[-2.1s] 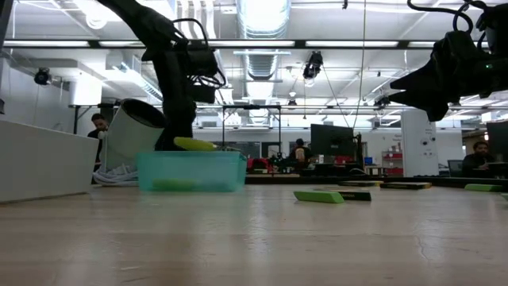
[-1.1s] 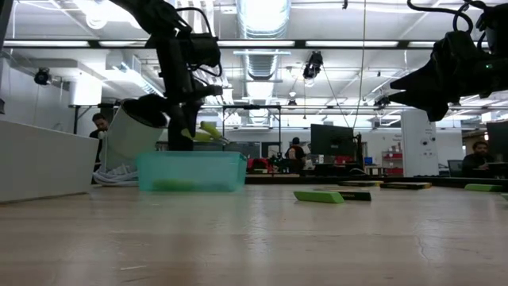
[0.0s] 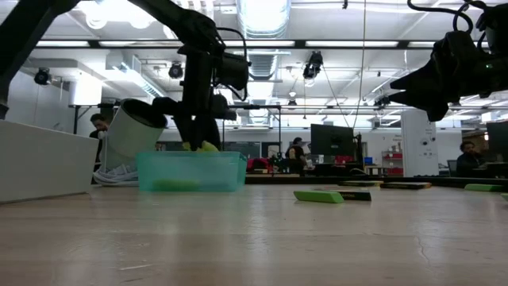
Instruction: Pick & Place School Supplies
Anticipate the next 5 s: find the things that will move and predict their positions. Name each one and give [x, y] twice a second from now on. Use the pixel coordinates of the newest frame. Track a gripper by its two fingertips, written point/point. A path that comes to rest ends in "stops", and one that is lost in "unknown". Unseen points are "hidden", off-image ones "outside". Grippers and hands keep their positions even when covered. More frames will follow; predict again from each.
yellow-green handled scissors: [202, 149] [204, 151] [206, 151] [203, 165] [199, 175] [195, 183] stops
robot's left gripper: [186, 149]/[190, 150] [191, 151]/[194, 152] [192, 149]/[196, 150] [208, 164]/[212, 164] [204, 176]/[208, 176] [198, 179]/[206, 178] [199, 176]/[212, 175] [201, 150]/[214, 150] [229, 117]/[238, 115] [232, 113]/[239, 109] [232, 100]/[235, 94]

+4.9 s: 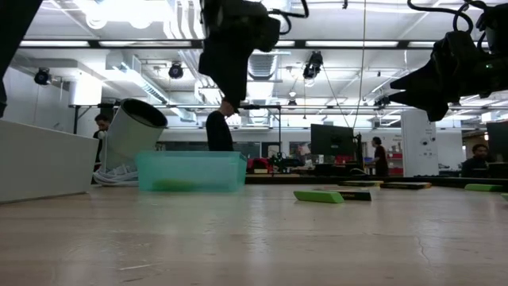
robot's left gripper: [233, 104]/[237, 98] [223, 68]/[226, 62] [233, 5]/outside outside [274, 19]/[272, 11] [287, 69]/[284, 65] [298, 90]/[295, 88] [325, 110]/[322, 108] [320, 131]/[316, 130] [305, 148]/[303, 147] [281, 47]/[279, 39]

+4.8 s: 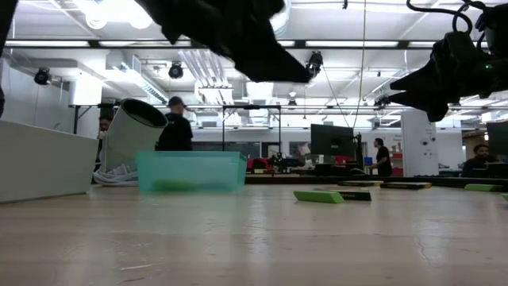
robot's left gripper: [304, 75]/[302, 70] [240, 60]/[237, 51] [230, 50]/[226, 39] [230, 45]/[225, 34] [230, 46]/[225, 35] [230, 46]/[225, 35] [230, 46]/[225, 35] [220, 23]/[215, 13] [206, 33]/[199, 27] [205, 40]/[198, 36] [200, 51]/[192, 48]
robot's right gripper: [389, 88]/[388, 99] [389, 88]/[388, 99] [389, 88]/[388, 99] [389, 88]/[388, 99] [388, 87]/[388, 99] [386, 48]/[384, 60] [344, 33]/[342, 46] [309, 29]/[308, 43] [302, 28]/[303, 41] [300, 26]/[301, 35] [280, 57]/[281, 59]

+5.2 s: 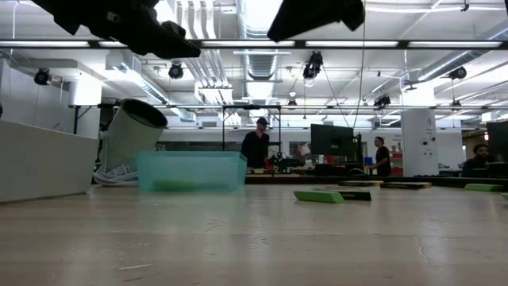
robot's right gripper: [271, 36]/[273, 37] [269, 29]/[272, 32] [312, 77]/[314, 78] [303, 97]/[306, 100] [302, 111]/[313, 119] [299, 135]/[313, 142] [299, 142]/[319, 153] [306, 162]/[324, 165] [302, 187]/[320, 185] [307, 199]/[328, 199] [310, 201]/[327, 199]

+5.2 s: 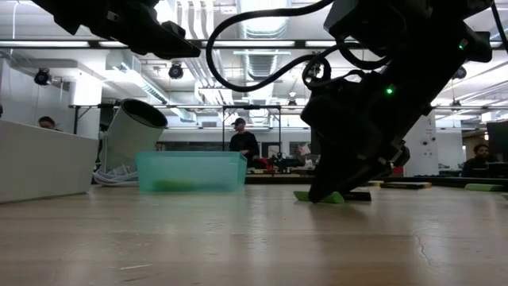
green eraser: [318, 196] [318, 196] [293, 159] [268, 122] [258, 62] [255, 25] [254, 2] [247, 4] [236, 3] [234, 3] [229, 2]
robot's left gripper: [199, 54]/[191, 51] [199, 54]/[191, 51] [199, 54]/[191, 51] [199, 54]/[191, 51] [199, 54]/[191, 51] [199, 54]/[191, 51] [196, 52]/[196, 32] [212, 11]/outside [218, 19]/outside [219, 14]/outside [219, 14]/outside
robot's right gripper: [313, 202]/[327, 200] [318, 201]/[323, 201] [313, 191]/[318, 191] [269, 118]/[272, 119] [261, 58]/[263, 59] [261, 10]/[262, 13] [258, 1]/[261, 1] [245, 2]/[248, 2] [239, 5]/[242, 5] [239, 7]/[242, 7] [229, 1]/[232, 0]

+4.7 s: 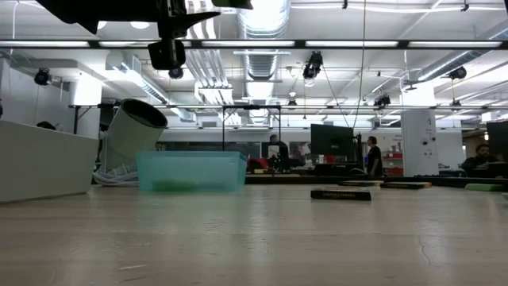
green eraser: [233, 3] [226, 1] [224, 2] [224, 1] [224, 3] [223, 7] [223, 17] [184, 63] [130, 62] [71, 37] hidden
robot's left gripper: [219, 14]/outside [220, 15]/outside [220, 9]/outside [218, 4]/outside [218, 4]/outside [218, 4]/outside [219, 19]/[219, 14] [188, 66]/[189, 62] [134, 60]/[135, 56] [40, 19]/[39, 12] outside
robot's right gripper: [234, 4]/[237, 4] [228, 0]/[231, 0] [226, 1]/[229, 2] [226, 2]/[230, 2] [225, 2]/[231, 3] [224, 2]/[233, 3] [223, 2]/[234, 4] [228, 7]/[239, 9] [239, 21]/[249, 22] [243, 25]/[252, 25] [247, 36]/[255, 34]

